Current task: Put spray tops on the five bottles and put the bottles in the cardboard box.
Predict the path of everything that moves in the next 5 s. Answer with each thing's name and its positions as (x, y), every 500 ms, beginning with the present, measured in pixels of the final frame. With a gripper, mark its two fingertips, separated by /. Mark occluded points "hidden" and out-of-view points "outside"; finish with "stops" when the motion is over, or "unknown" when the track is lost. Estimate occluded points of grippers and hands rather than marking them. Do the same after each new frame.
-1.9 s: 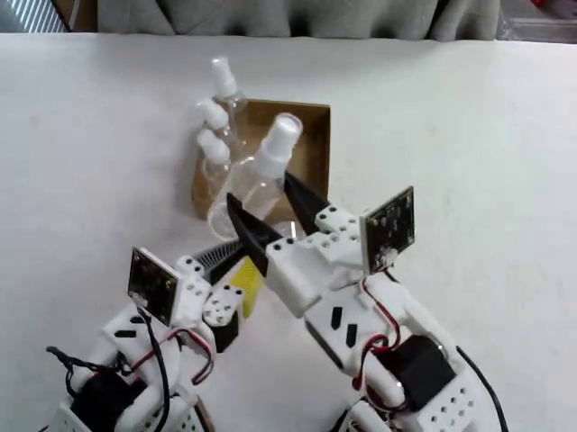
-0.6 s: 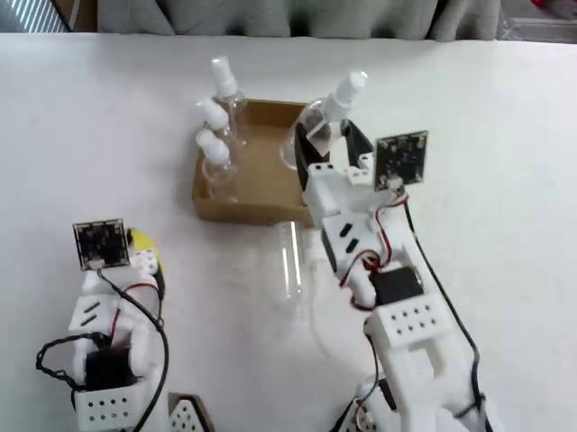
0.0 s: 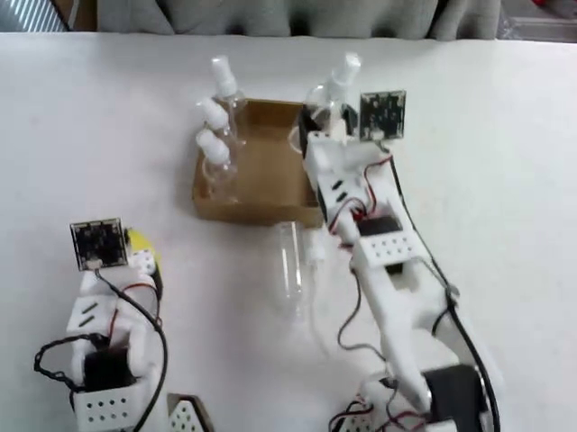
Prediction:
cardboard box: (262, 162) (262, 162) (265, 162) (269, 161) (272, 161) stops
clear spray bottle with white top: (218, 167) (218, 167) (221, 167) (227, 167) (232, 168) stops
right gripper: (303, 107)/(346, 104) (304, 99)/(345, 99) (303, 99)/(343, 99) (301, 103)/(341, 102) (299, 104)/(339, 102) (295, 109)/(335, 107) (294, 112)/(334, 109) (294, 112)/(334, 110) (295, 114)/(343, 111) (298, 119)/(364, 114) (304, 127)/(383, 119)

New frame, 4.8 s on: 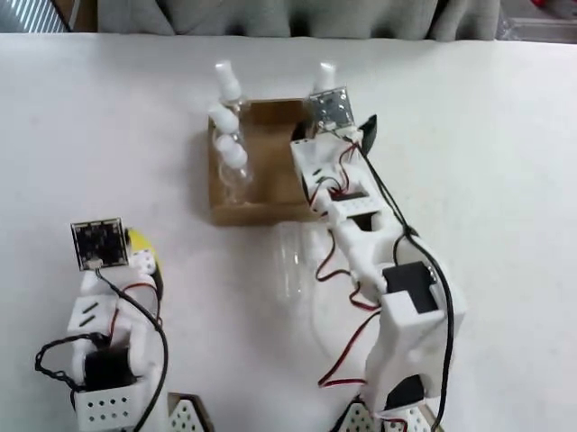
clear bottle without top: (290, 270) (290, 270) (290, 270) (290, 270) (290, 270) (290, 270) (290, 270) (290, 270) (287, 270) (282, 269) (274, 267)
right gripper: (299, 122)/(376, 115) (311, 133)/(393, 124) (323, 144)/(410, 133) (343, 174)/(417, 170) (336, 202)/(355, 199) (297, 238)/(310, 234) (283, 249)/(297, 244) (276, 259)/(294, 251) (270, 269)/(297, 250) (263, 279)/(300, 244) (255, 290)/(301, 227)

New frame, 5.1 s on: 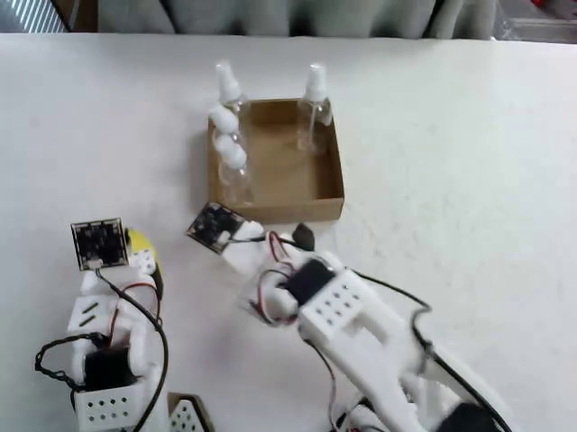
left gripper: (125, 229)/(132, 229) (130, 230)/(136, 231) (141, 234)/(147, 236) (163, 241)/(169, 247) (185, 249)/(190, 257) (213, 276)/(213, 287) (259, 263)/(251, 301) (281, 253)/(272, 300) (288, 250)/(281, 296) (286, 253)/(281, 298) (283, 259)/(278, 301)
right gripper: (253, 293)/(301, 224) (342, 277)/(370, 243) (399, 273)/(414, 262) (409, 286)/(422, 279) (419, 299)/(429, 297) stops

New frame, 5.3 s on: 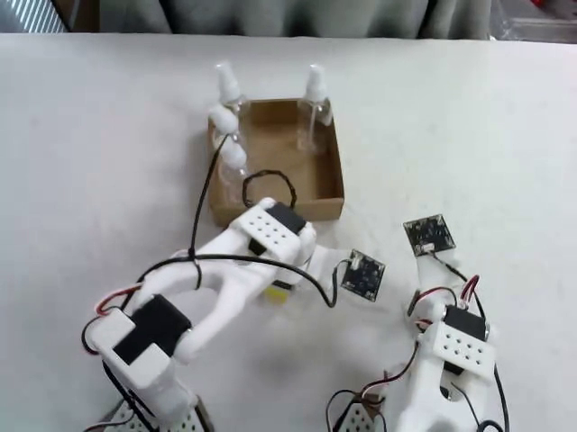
clear bottle without top: (265, 269) (246, 274) (227, 280) (205, 283) (182, 286) (167, 288) (167, 288) (167, 288) (166, 288) (165, 288) (158, 286)
white spray top with tube: (323, 277) (301, 272) (279, 267) (266, 267) (254, 268) (247, 268) stops
left gripper: (281, 262)/(276, 302) (255, 264)/(263, 297) (228, 266)/(250, 293) (203, 269)/(231, 288) (178, 272)/(211, 284) (158, 273)/(207, 284) (151, 271)/(218, 284) (151, 269)/(216, 280) (152, 269)/(210, 281) (154, 270)/(199, 278) (151, 269)/(189, 276)

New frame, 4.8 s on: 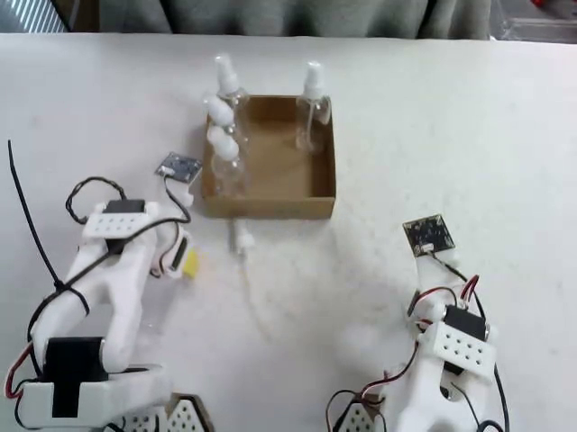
clear bottle without top: (163, 287) (151, 285) (133, 278) (128, 274) (125, 272) stops
left gripper: (156, 270)/(194, 277) (142, 268)/(181, 274) (122, 264)/(160, 266) (113, 259)/(152, 261) (107, 256)/(147, 257) stops
right gripper: (416, 299)/(426, 297) (410, 293)/(420, 289) (383, 284)/(394, 276) (316, 267)/(332, 257) (270, 256)/(290, 243) (254, 253)/(277, 239) (238, 251)/(264, 236) (232, 250)/(259, 235) (231, 247)/(257, 235) (233, 246)/(253, 236) (244, 244)/(262, 235)

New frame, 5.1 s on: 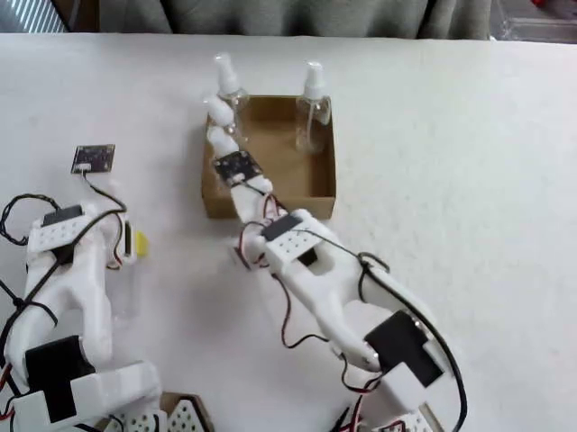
clear bottle without top: (124, 271) (127, 271) (124, 261) (179, 221) (255, 232) (255, 249) (260, 252) (271, 269) (280, 285) (280, 291) (277, 298)
white spray top with tube: (260, 268) (354, 236) (343, 225) (386, 139) (406, 108) (321, 104) (393, 164) (395, 195) (397, 222) (390, 231) (307, 260)
left gripper: (106, 254)/(144, 254) (111, 252)/(150, 253) (106, 231)/(146, 233) (166, 196)/(213, 204) (246, 203)/(291, 231) (246, 221)/(291, 246) (252, 228)/(297, 246) (261, 245)/(304, 259) (267, 260)/(312, 272) (254, 264)/(320, 281) (167, 238)/(255, 250)
right gripper: (247, 244)/(264, 235) (342, 209)/(361, 204) (325, 212)/(350, 206) (371, 119)/(401, 114) (392, 85)/(432, 82) (312, 80)/(346, 73) (379, 140)/(408, 138) (382, 176)/(410, 174) (384, 206)/(410, 204) (376, 216)/(402, 214) (289, 248)/(315, 240)

